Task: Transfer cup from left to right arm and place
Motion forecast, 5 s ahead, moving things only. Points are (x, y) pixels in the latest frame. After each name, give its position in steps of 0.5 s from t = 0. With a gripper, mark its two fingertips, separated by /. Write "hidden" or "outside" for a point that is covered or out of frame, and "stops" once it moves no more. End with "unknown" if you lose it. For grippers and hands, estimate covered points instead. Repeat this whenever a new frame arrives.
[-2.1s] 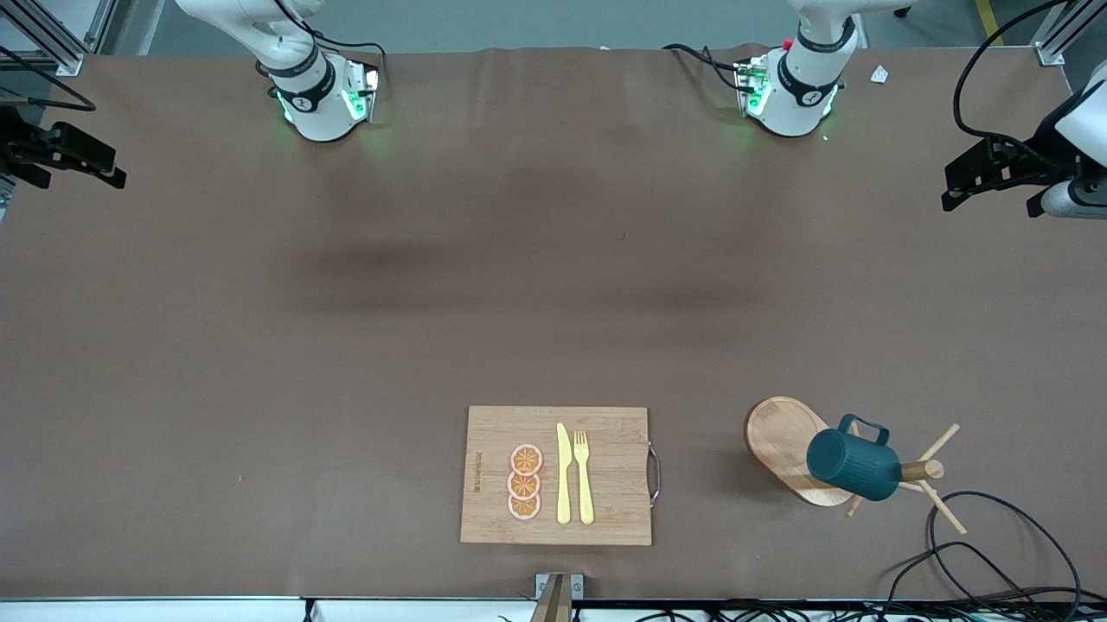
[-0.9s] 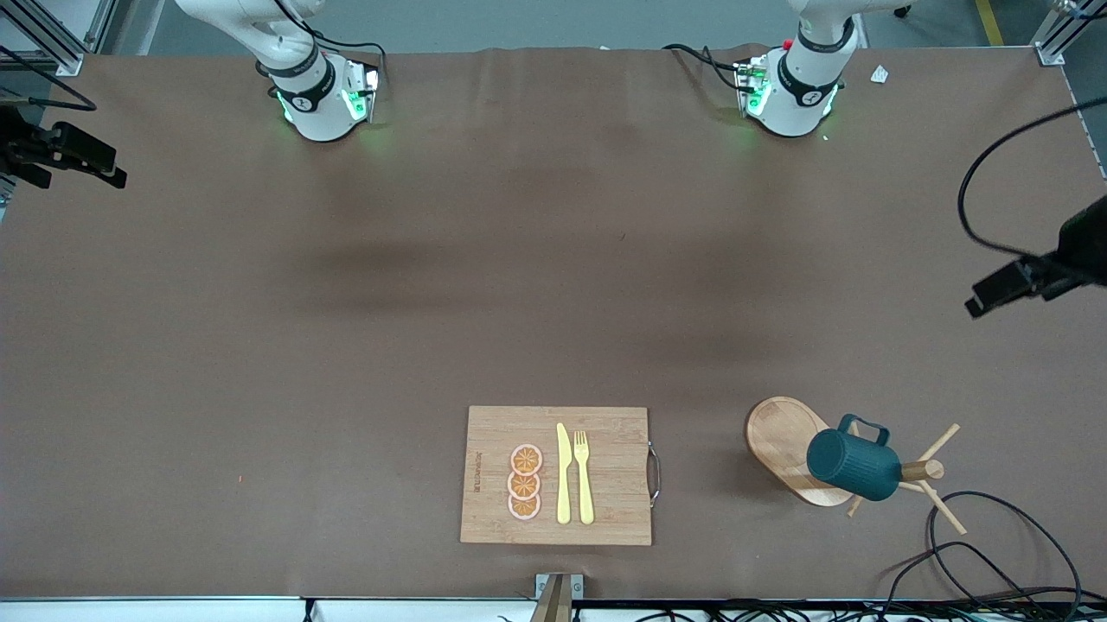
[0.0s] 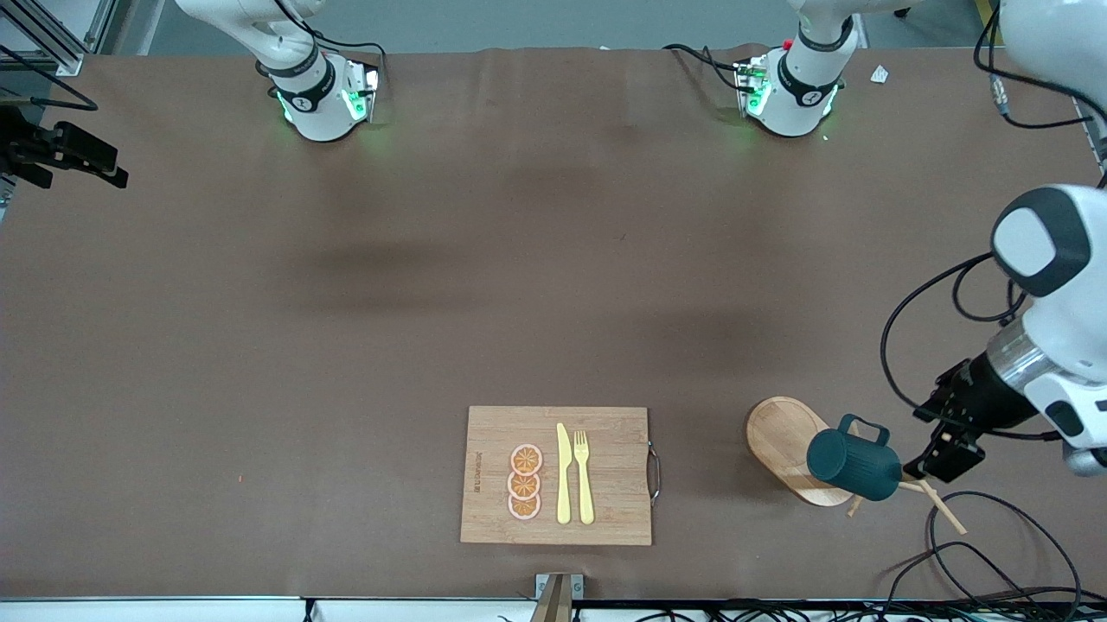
dark teal mug: (853, 461) (853, 461) (853, 461) (853, 461) (853, 461) (852, 461) (849, 456) (838, 443) (800, 419) (704, 394) (595, 370)
robot's left gripper: (912, 470)/(921, 419) (879, 504)/(876, 449) (872, 497)/(868, 441) (864, 492)/(859, 436) (853, 490)/(848, 435) (851, 489)/(846, 436) (848, 484)/(844, 435) (839, 471)/(838, 421) (800, 449)/(803, 398) (677, 406)/(694, 362) (560, 370)/(597, 344)

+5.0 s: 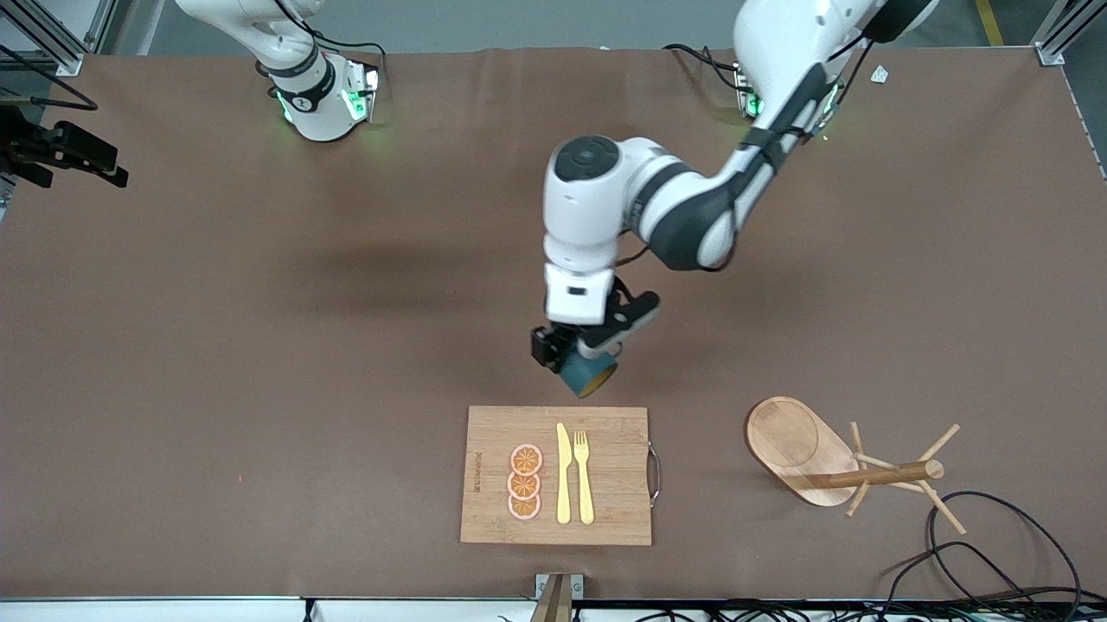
dark teal mug: (588, 368) (528, 344) (503, 352) (474, 327) (472, 321) (470, 313) stops
robot's left gripper: (554, 367)/(592, 342) (501, 343)/(546, 333) (482, 349)/(525, 350) (455, 325)/(494, 332) (452, 320)/(490, 330) (452, 315)/(490, 325) (447, 291)/(488, 303) (440, 248)/(483, 253) (465, 180)/(508, 167) (518, 144)/(559, 113) (620, 186)/(667, 145)
robot's right gripper: (53, 181)/(123, 180) (53, 181)/(123, 180) (53, 181)/(123, 180) (53, 181)/(123, 180) (48, 180)/(119, 179) (61, 200)/(130, 201) (79, 241)/(145, 242) (91, 259)/(152, 268) (204, 253)/(252, 287) (314, 264)/(347, 308) (379, 257)/(395, 306)

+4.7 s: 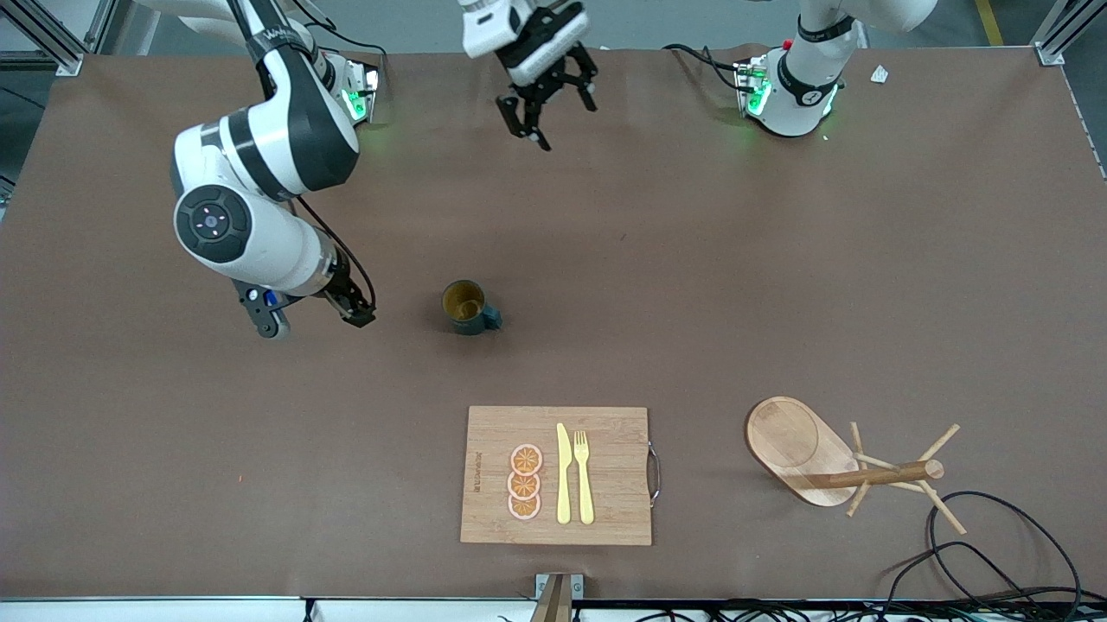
dark teal mug: (469, 308) (469, 308) (469, 308) (469, 308) (469, 308) (474, 307) (469, 304) (426, 296) (382, 289) (329, 291) (276, 293)
robot's left gripper: (552, 149)/(594, 112) (664, 208)/(716, 167) (798, 245)/(866, 213) (894, 264)/(966, 241) (969, 232)/(1051, 226) (951, 205)/(1032, 203) (935, 197)/(1012, 197) (934, 199)/(1011, 198) (934, 199)/(1011, 198) (942, 203)/(1020, 202) (944, 207)/(1022, 206)
robot's right gripper: (344, 261)/(370, 308) (409, 253)/(420, 303) (455, 247)/(457, 293) (462, 258)/(463, 302) (471, 263)/(473, 301) (478, 276)/(479, 288) (467, 283)/(468, 286) (433, 279)/(434, 282) (359, 278)/(362, 279) (299, 289)/(302, 289) (237, 296)/(240, 294)

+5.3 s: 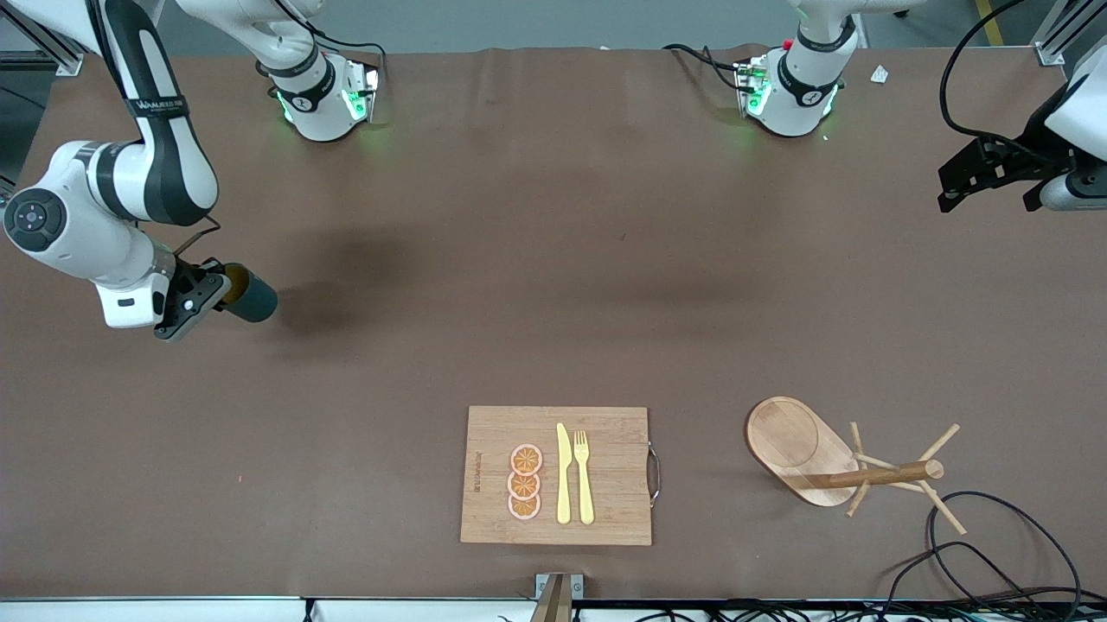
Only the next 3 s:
robot's right gripper: (218, 307)/(220, 304) (211, 319)/(212, 316) (220, 321)/(221, 318) (227, 324)/(229, 321) (212, 328)/(228, 297) (162, 316)/(202, 279) (106, 299)/(161, 272)

